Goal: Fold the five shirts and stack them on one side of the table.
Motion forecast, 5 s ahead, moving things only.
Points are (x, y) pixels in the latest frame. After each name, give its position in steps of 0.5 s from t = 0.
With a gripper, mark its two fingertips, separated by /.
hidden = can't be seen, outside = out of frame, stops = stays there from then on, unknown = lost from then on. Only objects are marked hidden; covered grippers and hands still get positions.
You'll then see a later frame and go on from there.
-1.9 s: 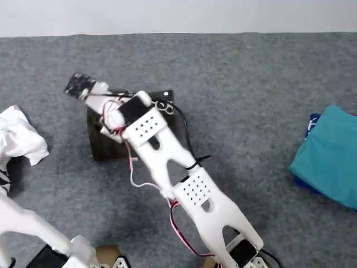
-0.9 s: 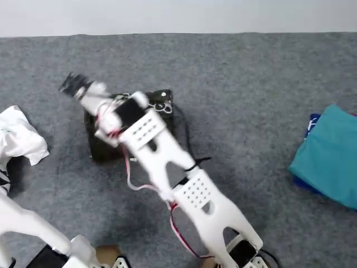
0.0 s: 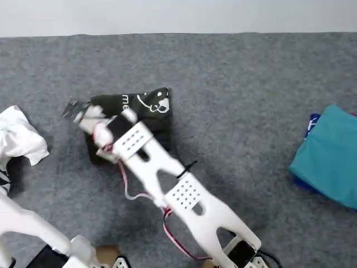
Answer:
dark green folded shirt: (129, 125) (129, 125) (130, 125) (133, 127) (135, 128) stops
right gripper: (113, 152)/(118, 146) (135, 135)/(141, 130) (155, 124)/(161, 120) (165, 134)/(172, 130) (157, 136)/(163, 131) (120, 126)/(126, 121) (114, 124)/(120, 119) (117, 125)/(122, 119) (120, 124)/(125, 118) (109, 118)/(114, 112) (139, 106)/(145, 101)

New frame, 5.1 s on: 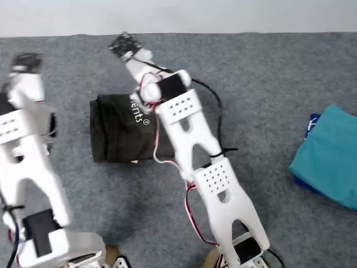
left gripper: (40, 141)/(47, 141) (86, 140)/(95, 142) (103, 139)/(114, 143) (102, 139)/(112, 142) (100, 139)/(109, 142) (96, 138)/(103, 140) (94, 131)/(102, 133) (94, 133)/(102, 135) (88, 124)/(96, 125) (47, 128)/(54, 128) (18, 147)/(25, 145)
right gripper: (147, 103)/(153, 98) (186, 101)/(193, 97) (202, 100)/(209, 97) (202, 100)/(209, 97) (202, 100)/(209, 97) (202, 100)/(209, 97) (199, 101)/(206, 97) (198, 101)/(205, 98) (197, 102)/(205, 99) (182, 107)/(190, 104) (161, 115)/(171, 113)

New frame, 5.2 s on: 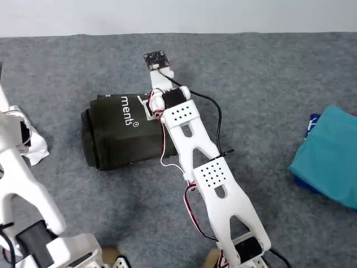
dark green folded shirt: (129, 130) (132, 131) (131, 131) (131, 131) (132, 131) (142, 137) (160, 142) (181, 138) (202, 134) (206, 133) (206, 133)
left gripper: (16, 155)/(22, 154) (16, 155)/(22, 154) (16, 155)/(22, 154) (18, 157)/(25, 155) (18, 157)/(25, 155) (18, 157)/(25, 155) (18, 157)/(25, 155) (18, 157)/(25, 156) (18, 158)/(25, 156) (24, 155)/(31, 153) (22, 157)/(29, 156)
right gripper: (155, 119)/(165, 117) (158, 125)/(168, 123) (164, 116)/(174, 114) (154, 130)/(164, 127) (156, 134)/(166, 130) (166, 139)/(175, 135) (182, 141)/(190, 137) (201, 126)/(207, 120) (219, 110)/(224, 104) (216, 104)/(222, 99) (195, 115)/(202, 110)

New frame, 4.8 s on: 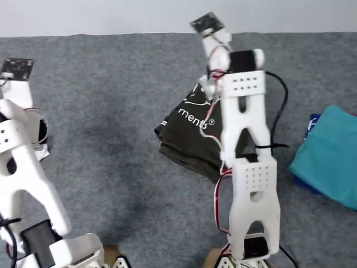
left gripper: (29, 152)/(36, 151) (12, 164)/(18, 162) (2, 171)/(8, 169) stops
right gripper: (210, 102)/(217, 97) (172, 134)/(179, 128) (151, 153)/(158, 148) (156, 155)/(162, 150) (160, 143)/(166, 138) (163, 131)/(169, 126) (156, 129)/(162, 124) (149, 127)/(155, 122) (162, 122)/(168, 117) (159, 128)/(165, 123) (166, 127)/(177, 125)

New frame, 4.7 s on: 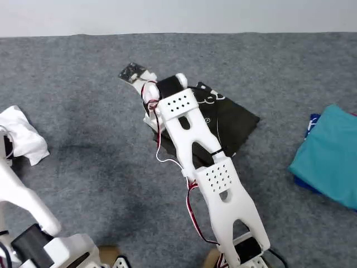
dark green folded shirt: (205, 130) (205, 130) (205, 130) (205, 130) (205, 129) (207, 128) (225, 129) (262, 122) (294, 125) (320, 137) (335, 152)
left gripper: (2, 170)/(9, 168) (2, 171)/(9, 168) (3, 171)/(9, 169) (2, 171)/(9, 169) (3, 171)/(9, 169) (3, 171)/(10, 170) (3, 171)/(10, 170) (3, 171)/(10, 170) (7, 170)/(13, 168) (12, 166)/(19, 165) (16, 164)/(22, 164)
right gripper: (157, 131)/(164, 125) (171, 124)/(185, 125) (185, 118)/(207, 124) (191, 118)/(214, 129) (194, 117)/(214, 129) (203, 118)/(215, 125) (226, 119)/(233, 121) (260, 114)/(267, 116) (293, 117)/(300, 119) (324, 125)/(331, 128) (350, 137)/(356, 141)

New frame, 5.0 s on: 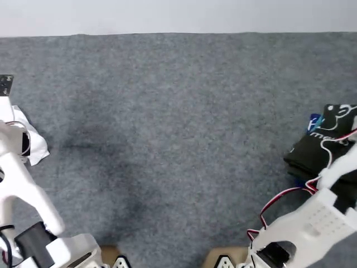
left gripper: (16, 164)/(22, 164) (16, 165)/(23, 164) (17, 165)/(24, 165) (17, 166)/(24, 165) (17, 166)/(24, 165) (17, 166)/(24, 165) (17, 166)/(24, 165) (17, 166)/(24, 165) (17, 166)/(24, 165) (12, 162)/(18, 161) (4, 156)/(11, 155)
right gripper: (350, 137)/(356, 141) outside outside outside outside outside (334, 130)/(341, 134) (334, 122)/(341, 125) (332, 123)/(339, 125) (331, 131)/(338, 133) (319, 144)/(326, 146)

